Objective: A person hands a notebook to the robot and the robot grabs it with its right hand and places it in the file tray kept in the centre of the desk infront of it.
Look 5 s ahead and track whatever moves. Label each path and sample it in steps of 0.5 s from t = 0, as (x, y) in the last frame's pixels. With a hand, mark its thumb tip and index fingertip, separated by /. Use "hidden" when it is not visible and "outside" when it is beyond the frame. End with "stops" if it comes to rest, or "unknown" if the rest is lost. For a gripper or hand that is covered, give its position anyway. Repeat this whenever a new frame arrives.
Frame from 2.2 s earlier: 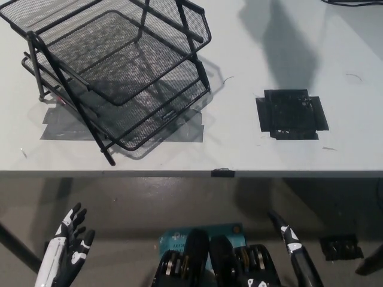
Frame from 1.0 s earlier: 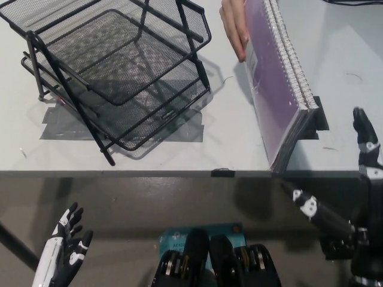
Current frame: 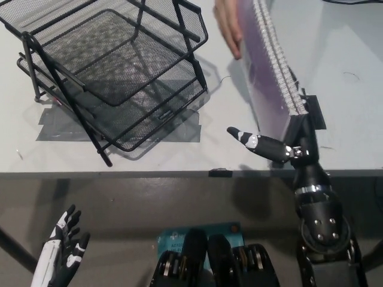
purple spiral notebook with brown back: (269, 69) (259, 69) (261, 76) (282, 71) (315, 55) (368, 33) (297, 16) (213, 2) (153, 1) (144, 29) (142, 53)
black mesh file tray: (109, 68) (108, 68) (108, 68) (109, 67) (111, 67) (109, 67) (109, 67) (109, 67) (109, 67) (104, 66) (99, 65)
left robot hand: (87, 233)/(74, 206) (87, 233)/(74, 205) (88, 231)/(74, 203) (88, 228)/(74, 200) (87, 225)/(74, 197) (83, 225)/(72, 197) (85, 226)/(73, 198) (86, 227)/(74, 199) (84, 228)/(73, 200) stops
right robot hand: (228, 129)/(288, 67) (238, 114)/(282, 71) (245, 105)/(285, 79) (268, 93)/(305, 77) (306, 72)/(335, 63) (375, 23)/(382, 21) (286, 29)/(317, 10) (218, 20)/(240, 2) (178, 5)/(184, 0) (162, 34)/(165, 28) (156, 59)/(153, 55)
human hand: (265, 18)/(238, 58) (251, 18)/(226, 57) (246, 20)/(220, 62) (249, 13)/(226, 48) (254, 0)/(237, 21) outside outside outside outside outside outside

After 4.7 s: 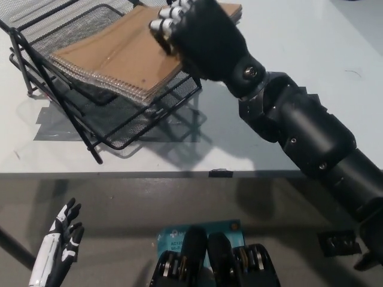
purple spiral notebook with brown back: (147, 48) (139, 57) (130, 62) (123, 51) (115, 33) (112, 35) (109, 33) (101, 24) (93, 17) (97, 25) (99, 26)
black mesh file tray: (101, 65) (98, 65) (95, 65) (93, 63) stops
left robot hand: (82, 227)/(74, 199) (82, 226)/(73, 197) (83, 225)/(72, 196) (84, 225)/(73, 197) (86, 224)/(74, 194) stops
right robot hand: (159, 51)/(163, 47) (154, 64)/(147, 60) (150, 75)/(135, 71) (139, 72)/(138, 65) (127, 48)/(128, 39) (123, 49)/(123, 42) (121, 47)/(120, 39) (107, 36)/(103, 25) (94, 29)/(81, 6) (104, 46)/(89, 1) (117, 57)/(111, 0)

